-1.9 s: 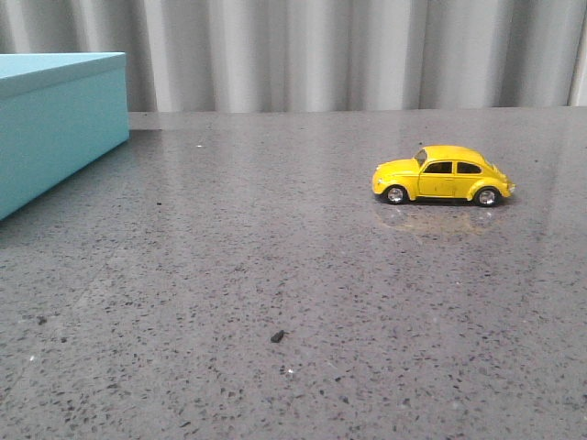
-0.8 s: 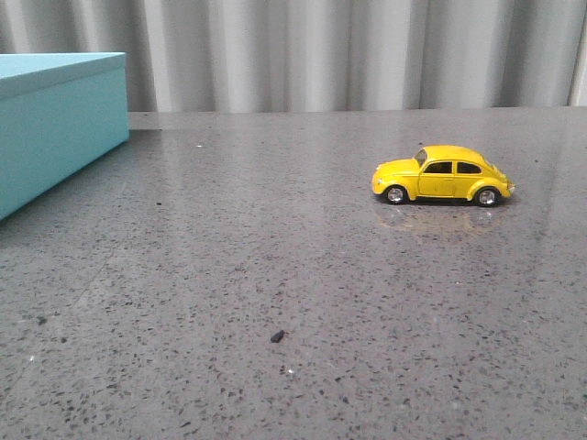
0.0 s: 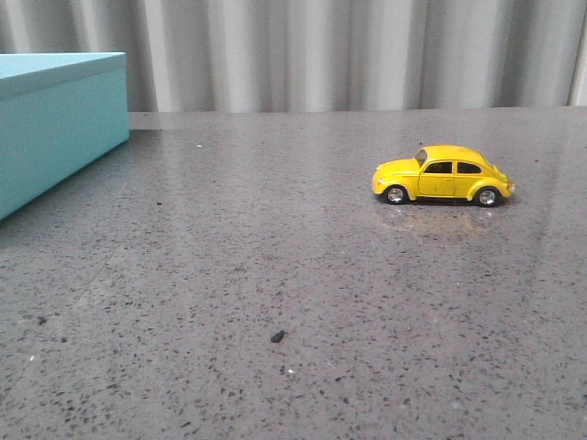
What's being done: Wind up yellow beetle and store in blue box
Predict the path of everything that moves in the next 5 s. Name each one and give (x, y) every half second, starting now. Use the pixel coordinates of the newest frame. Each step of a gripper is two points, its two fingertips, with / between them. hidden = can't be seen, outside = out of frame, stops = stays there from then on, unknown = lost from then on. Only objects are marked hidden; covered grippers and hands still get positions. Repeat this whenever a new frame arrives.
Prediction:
robot's right gripper: outside outside outside outside outside outside outside outside outside (546, 60)/(546, 60) (435, 79)/(435, 79)

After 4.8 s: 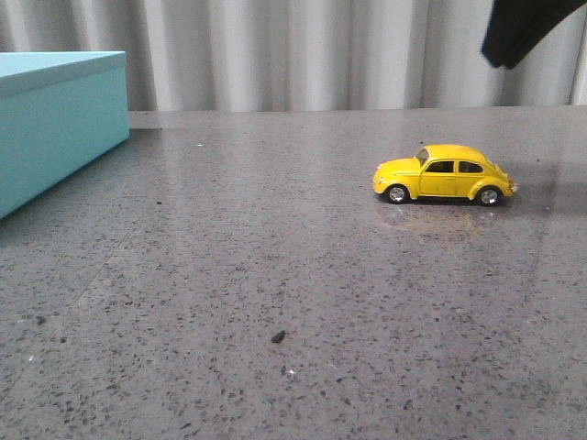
yellow toy beetle car: (443, 177) (443, 177) (443, 177) (443, 177) (452, 177) (494, 175) (560, 171) (547, 171) (370, 174) (187, 176) (112, 178)
robot's right gripper: (461, 69)/(461, 69) (427, 83)/(427, 83) (424, 115)/(424, 115) (415, 132)/(415, 132) (412, 140)/(412, 140) (459, 143)/(459, 143) (521, 148)/(521, 148) (537, 119)/(537, 119) (544, 25)/(544, 25) (500, 2)/(500, 2) outside

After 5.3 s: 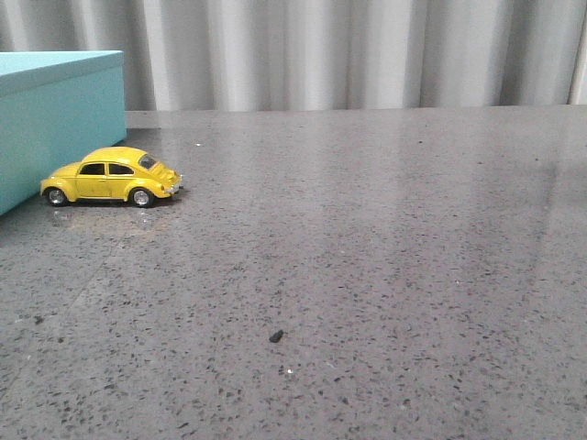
yellow toy beetle car: (112, 178) (112, 178) (112, 178) (112, 178) (112, 178) (112, 178) (112, 178) (112, 178) (112, 178) (121, 119) (131, 2)
robot's left gripper: outside outside outside outside (106, 57)/(114, 80) (129, 79)/(132, 106) (135, 137)/(132, 168) (134, 155)/(129, 189) (131, 168)/(126, 197) (135, 151)/(130, 170) outside

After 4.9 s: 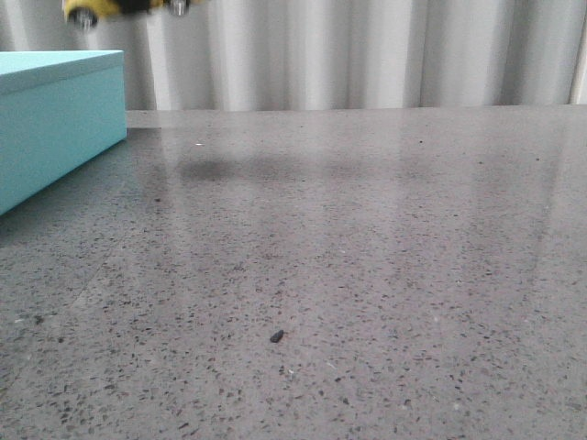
robot's left gripper: (152, 0)/(152, 12) outside outside outside/(18, 144) outside outside outside outside outside outside outside

